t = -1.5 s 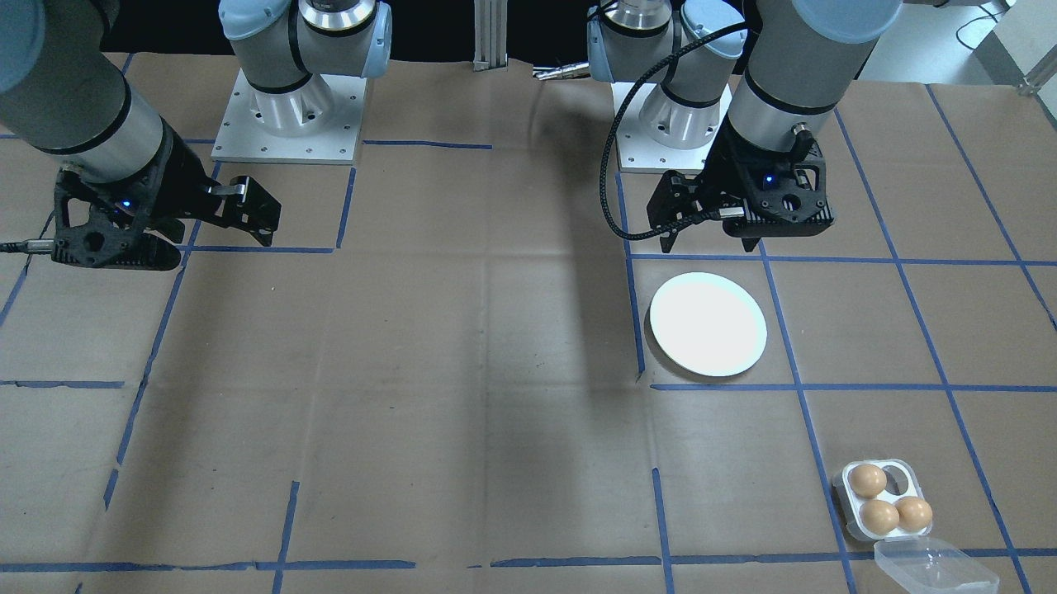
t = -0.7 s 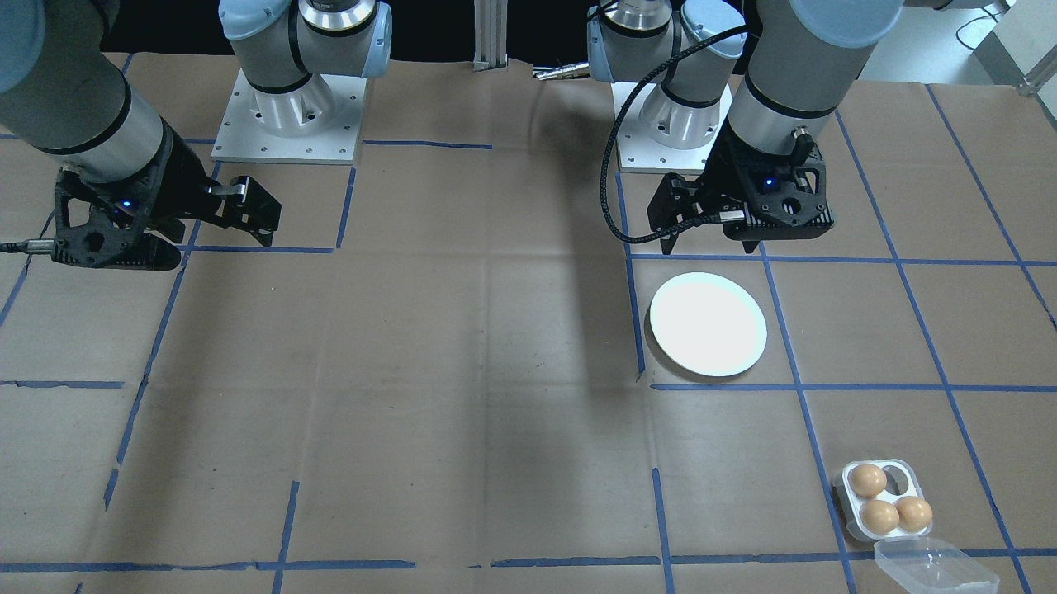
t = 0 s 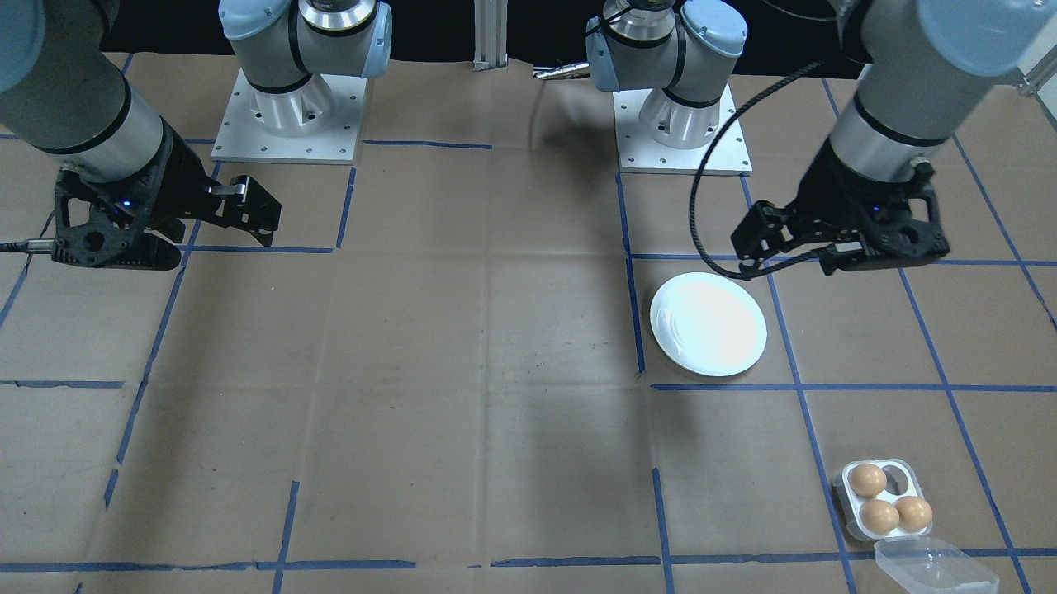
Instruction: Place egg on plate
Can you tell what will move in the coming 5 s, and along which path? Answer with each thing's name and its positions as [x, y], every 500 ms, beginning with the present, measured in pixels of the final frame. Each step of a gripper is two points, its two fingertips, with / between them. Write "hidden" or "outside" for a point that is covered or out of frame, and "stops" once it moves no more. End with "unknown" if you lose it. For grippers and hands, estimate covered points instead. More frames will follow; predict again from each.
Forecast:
brown egg: [869, 480] [869, 480] [869, 480] [869, 480] [869, 480] [869, 482] [870, 484] [870, 486] [869, 486] [864, 478] [834, 424]
robot's left gripper: [820, 269]/[745, 273] [949, 345]/[874, 350] [1001, 429]/[925, 429] [983, 445]/[915, 444] [929, 462]/[867, 462] [909, 476]/[849, 476] [901, 483]/[854, 484] [891, 484]/[859, 485] [867, 487]/[859, 488] [874, 485]/[870, 486] [896, 449]/[896, 449]

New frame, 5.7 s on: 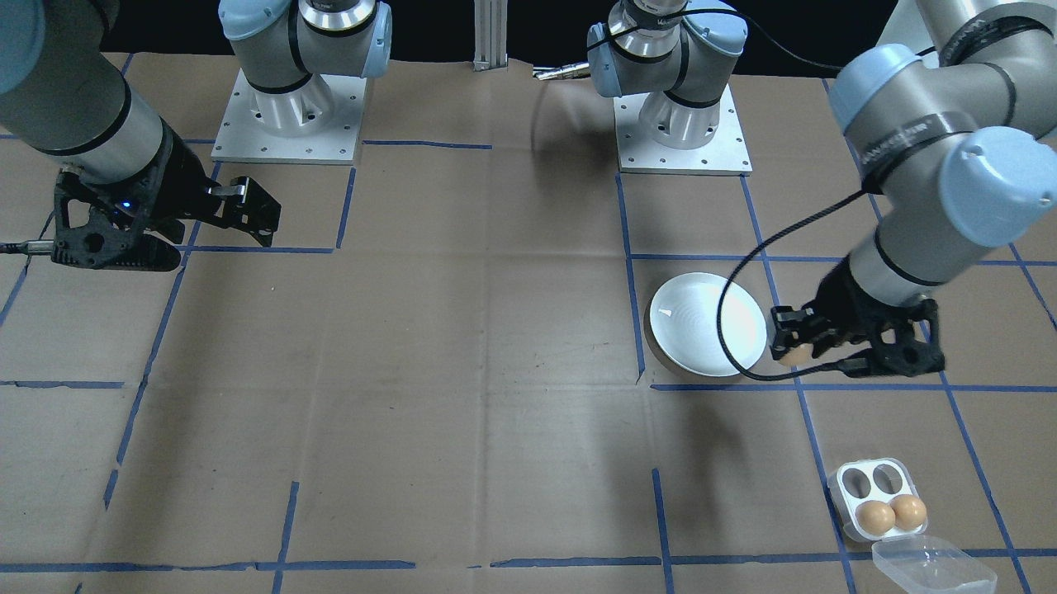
brown egg: [794, 351] [726, 326] [716, 333] [714, 343] [708, 354] stops
robot's left gripper: [800, 357]/[800, 357] [721, 324]/[720, 324] [730, 325]/[680, 325] [747, 324]/[690, 326] [794, 299]/[728, 301] [855, 339]/[784, 345] [941, 400]/[864, 386] [984, 467]/[909, 431] [978, 518]/[917, 459] [954, 542]/[902, 481] [934, 543]/[889, 489]

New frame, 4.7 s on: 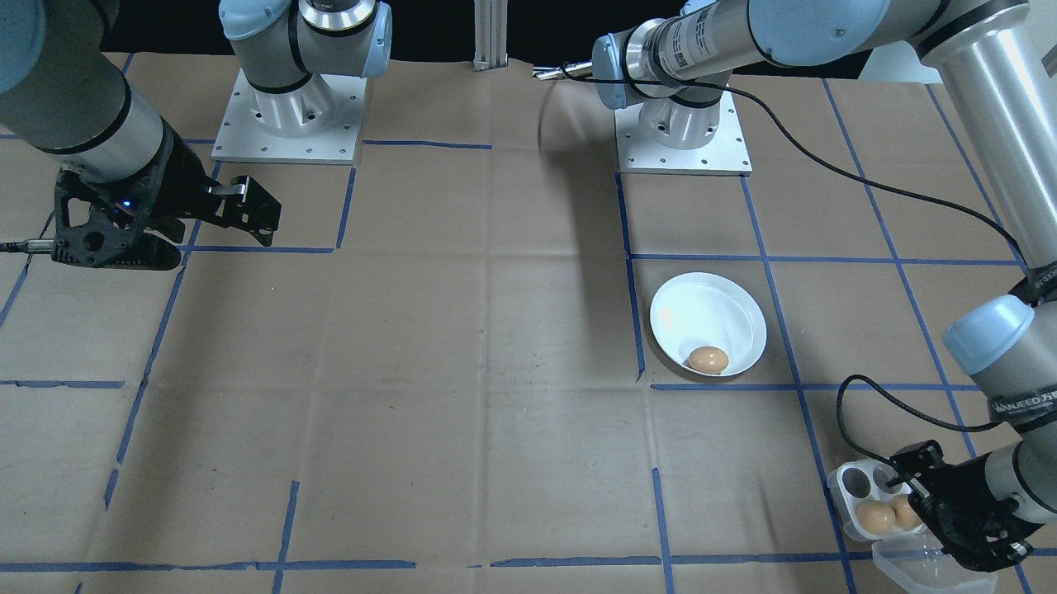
brown egg: [908, 511] [908, 511] [908, 511] [908, 511] [914, 507] [920, 500] [857, 435] [795, 370] [732, 304] [718, 315] [705, 327]
robot's left gripper: [944, 544]/[896, 487] [927, 539]/[887, 489] [924, 535]/[893, 496] [919, 530]/[896, 502] [917, 525]/[900, 505] [936, 506]/[919, 485] [923, 429]/[903, 411] [821, 343]/[799, 335] [741, 306]/[721, 304] [758, 324]/[702, 324] [776, 335]/[718, 342]

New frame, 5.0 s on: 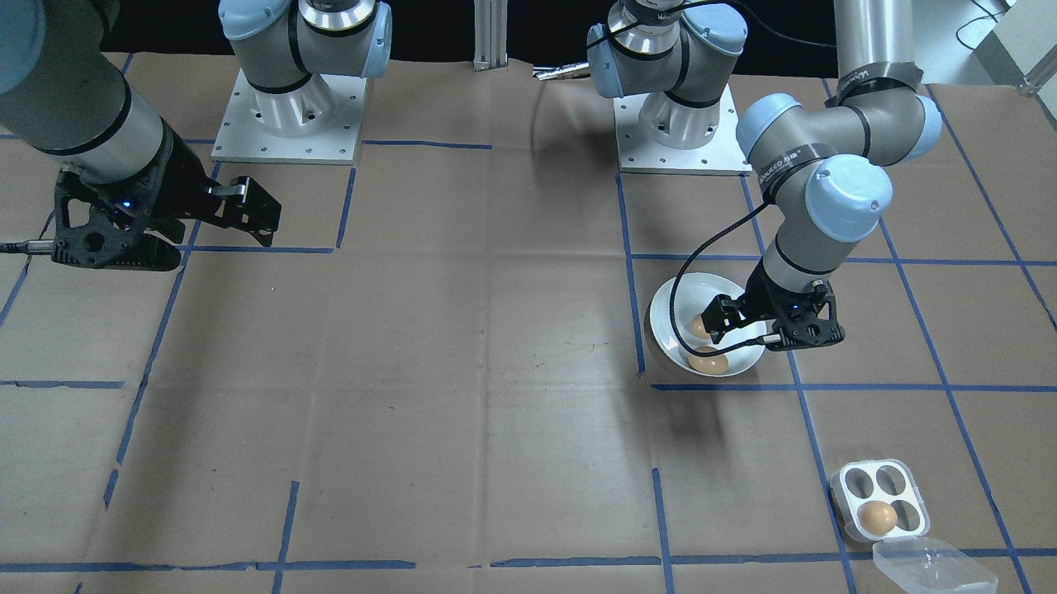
brown egg: [877, 518] [877, 518] [877, 518] [877, 518] [877, 518] [877, 518] [879, 517] [891, 509] [903, 501] [903, 485] [841, 425]
robot's left gripper: [774, 335]/[717, 340] [813, 344]/[753, 357] [888, 367]/[821, 379] [979, 441]/[911, 454] [964, 501]/[900, 512] [913, 517]/[862, 525] [904, 520]/[868, 524] [895, 520]/[873, 524] [893, 520]/[886, 521] [922, 481]/[918, 482] [857, 369]/[853, 370]

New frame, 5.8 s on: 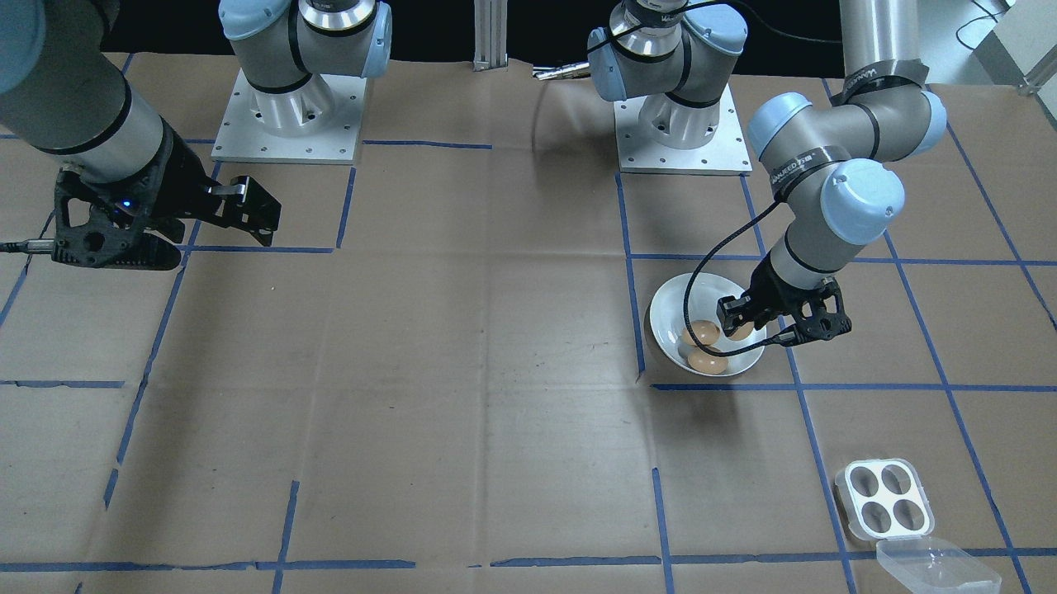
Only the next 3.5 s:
robot's left gripper: [762, 324]/[725, 332] [775, 319]/[722, 330] [810, 312]/[750, 322] [837, 294]/[762, 298] [780, 267]/[702, 274] [754, 247]/[675, 252] [752, 241]/[671, 239] [752, 241]/[671, 238]

